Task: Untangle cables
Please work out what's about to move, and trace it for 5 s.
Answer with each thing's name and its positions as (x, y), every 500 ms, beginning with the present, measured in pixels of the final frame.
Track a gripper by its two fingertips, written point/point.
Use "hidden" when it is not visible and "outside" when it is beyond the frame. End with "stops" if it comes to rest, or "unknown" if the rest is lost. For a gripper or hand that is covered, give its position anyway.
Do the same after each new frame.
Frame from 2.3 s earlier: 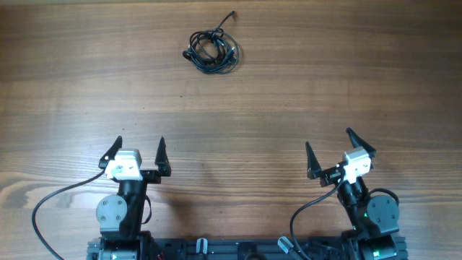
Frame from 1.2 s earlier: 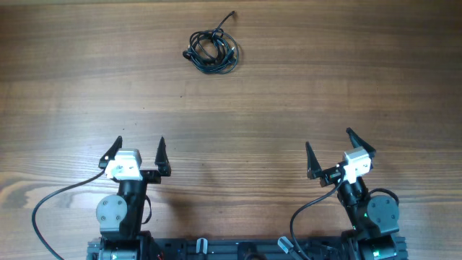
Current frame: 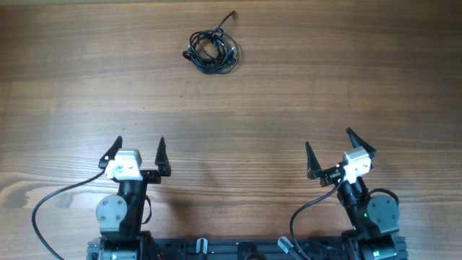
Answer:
robot's left gripper: (122, 137)/(161, 138) (122, 137)/(161, 138) (122, 137)/(161, 138) (122, 137)/(161, 138) (122, 137)/(161, 138) (122, 137)/(161, 138) (122, 137)/(161, 138) (122, 137)/(161, 138) (121, 135)/(161, 137) (116, 128)/(159, 126) (183, 51)/(185, 50)

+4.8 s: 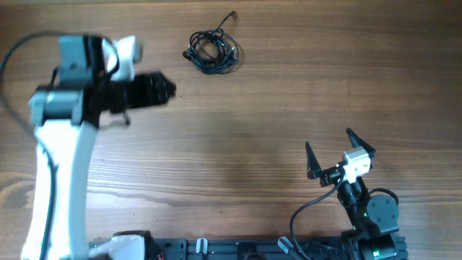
tangled black cable bundle: (212, 51) (212, 51) (214, 51) (213, 63) (207, 85) (209, 93) (209, 104) (209, 105) (210, 105) (210, 110) (208, 114)
robot's left gripper: (155, 84)/(174, 81) (200, 56)/(220, 51) (206, 51)/(213, 49) (203, 71)/(205, 70) (183, 98)/(212, 92) (207, 95)/(207, 95) (203, 108)/(209, 107) (194, 101)/(210, 99) (203, 103)/(204, 103) (218, 120)/(220, 121) (196, 110)/(209, 112)
robot's right gripper: (308, 143)/(346, 130) (308, 143)/(346, 130) (308, 143)/(346, 130) (308, 143)/(346, 130) (308, 143)/(346, 130) (308, 143)/(346, 130) (305, 145)/(343, 129) (312, 135)/(350, 120) (267, 95)/(280, 94) (237, 102)/(252, 102) (228, 98)/(243, 97)

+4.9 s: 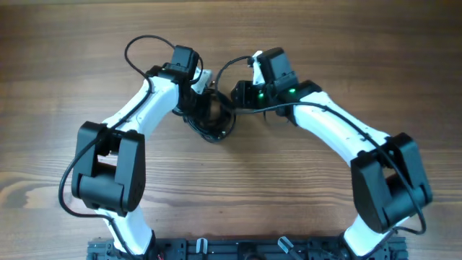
robot's left gripper: (199, 111)/(210, 113) (195, 108)/(208, 109) (190, 107)/(203, 106) (187, 107)/(201, 105) (189, 96)/(199, 88) (216, 110)/(219, 107) (213, 112)/(217, 105) (214, 118)/(222, 105) (215, 116)/(220, 108) stops
robot's right gripper: (231, 95)/(246, 95) (226, 94)/(240, 91) (222, 103)/(232, 100) (226, 102)/(226, 102) (222, 110)/(223, 110) stops

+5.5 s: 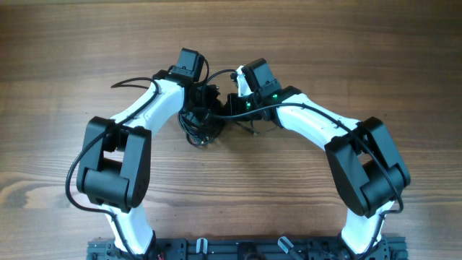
tangled black cable bundle: (204, 117) (204, 115) (206, 114) (207, 112) (209, 108) stops
robot's left gripper: (218, 116)/(221, 111) (221, 113)/(221, 113) (217, 112)/(217, 112) (218, 113)/(218, 113) (221, 108)/(221, 108) (225, 109)/(225, 109) (217, 111)/(217, 110) (215, 111)/(217, 110) (215, 111)/(217, 110) (218, 116)/(224, 110) (220, 116)/(220, 115)
robot's right gripper: (222, 112)/(222, 112) (224, 114)/(224, 114) (236, 111)/(236, 111) (225, 113)/(230, 112) (223, 118)/(227, 118) (224, 111)/(229, 112) (229, 113)/(235, 114) (231, 111)/(231, 111) (233, 111)/(234, 111) (223, 115)/(223, 115) (222, 117)/(222, 117)

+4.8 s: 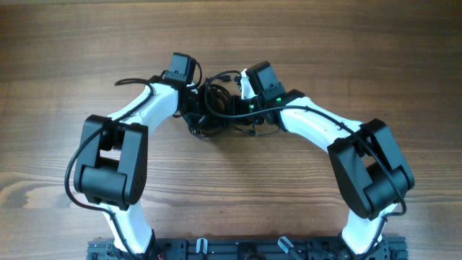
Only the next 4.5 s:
tangled black cable bundle: (212, 109) (211, 109) (209, 108) (210, 108) (212, 107) (215, 106) (216, 105) (211, 104) (204, 102) (196, 99)
robot's left gripper: (219, 117)/(222, 113) (214, 115)/(214, 115) (216, 114)/(216, 114) (216, 114)/(216, 114) (218, 115)/(218, 115) (209, 109)/(209, 108) (217, 118)/(224, 111) (207, 123)/(215, 116) (219, 118)/(219, 118) (181, 101)/(181, 101)

